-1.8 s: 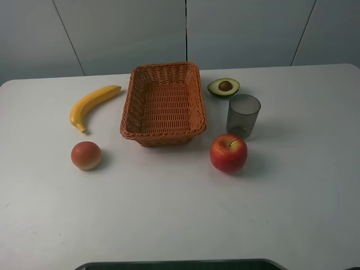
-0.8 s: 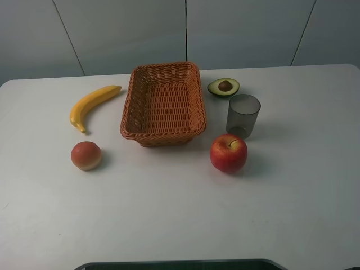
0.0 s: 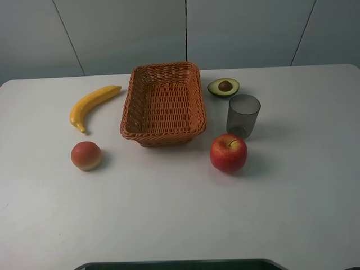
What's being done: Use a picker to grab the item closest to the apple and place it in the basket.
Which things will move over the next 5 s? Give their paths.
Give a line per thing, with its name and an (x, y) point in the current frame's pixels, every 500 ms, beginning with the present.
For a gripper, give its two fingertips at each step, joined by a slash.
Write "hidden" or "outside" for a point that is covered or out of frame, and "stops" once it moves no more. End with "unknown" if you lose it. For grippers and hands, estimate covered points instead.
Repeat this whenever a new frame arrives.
black robot gripper: outside outside (268, 97)/(308, 90) (254, 99)/(296, 94) (244, 98)/(289, 95) (240, 95)/(286, 97) (237, 101)/(282, 104) (239, 105)/(283, 108) (241, 108)/(284, 112) (241, 116)/(279, 119) (247, 120)/(272, 121)

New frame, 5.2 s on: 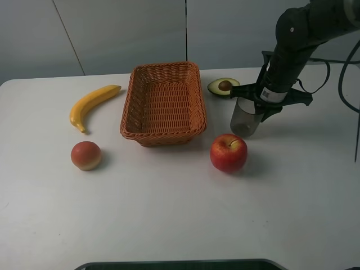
translucent gray cup: (248, 115) (248, 115) (248, 113) (240, 87) (198, 68) (175, 65) (169, 76) (169, 79) (169, 83) (169, 87) (169, 87)
black robot gripper: (256, 120)/(261, 121) (257, 120)/(261, 122) (257, 118)/(261, 120) (250, 92)/(255, 93) (208, 72)/(213, 73) (184, 69)/(188, 69) (177, 80)/(181, 80) (177, 83)/(181, 83) (177, 87)/(181, 87) (178, 89)/(183, 89) (204, 71)/(227, 68)

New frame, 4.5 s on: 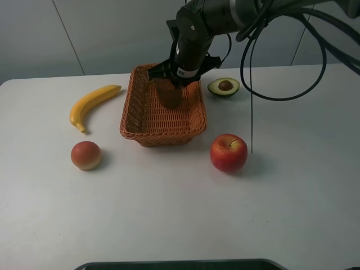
black robot gripper: (177, 90)/(181, 90) (203, 72)/(225, 69) (228, 53)/(270, 48) (298, 52)/(359, 49) outside outside outside outside outside outside outside

